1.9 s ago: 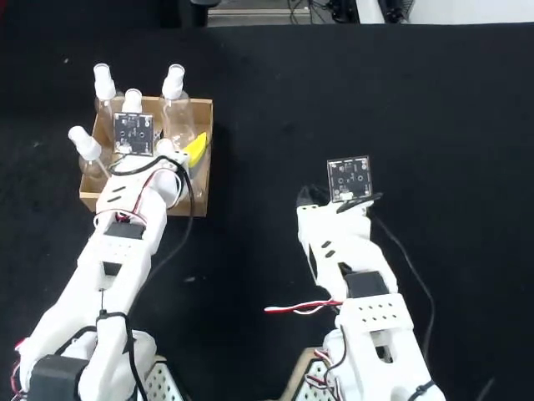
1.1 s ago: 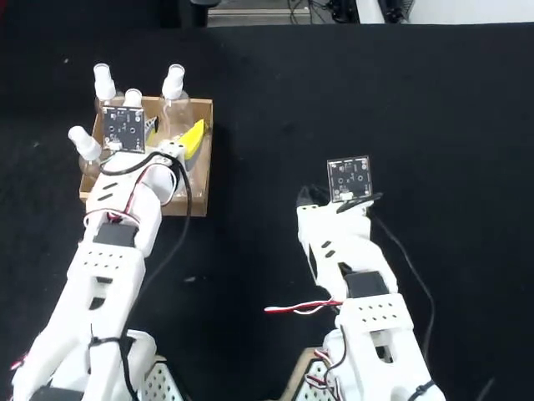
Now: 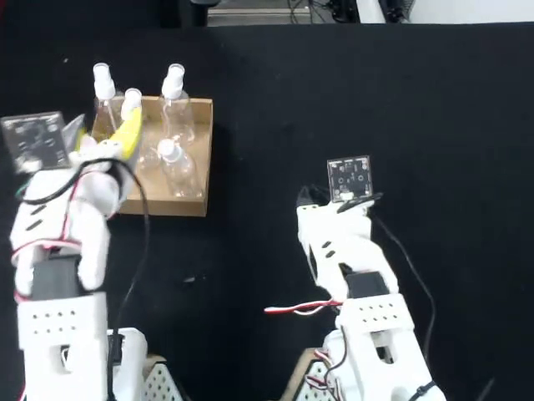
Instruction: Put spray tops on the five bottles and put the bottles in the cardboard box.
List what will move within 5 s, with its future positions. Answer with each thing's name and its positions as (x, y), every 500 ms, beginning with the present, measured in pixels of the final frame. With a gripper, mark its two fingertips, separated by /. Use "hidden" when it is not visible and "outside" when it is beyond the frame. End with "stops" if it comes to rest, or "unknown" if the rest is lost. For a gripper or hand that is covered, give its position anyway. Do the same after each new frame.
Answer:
left gripper: (84, 114)/(140, 107) (8, 174)/(19, 167) outside (53, 273)/(59, 268) (74, 274)/(81, 270) (82, 273)/(89, 269) (90, 272)/(98, 268) stops
right gripper: (305, 186)/(313, 185) (305, 186)/(313, 185) (306, 186)/(314, 185) (309, 187)/(318, 187) (311, 201)/(319, 200) (321, 238)/(329, 237) (330, 276)/(339, 274) (338, 277)/(347, 276) (345, 277)/(353, 277) stops

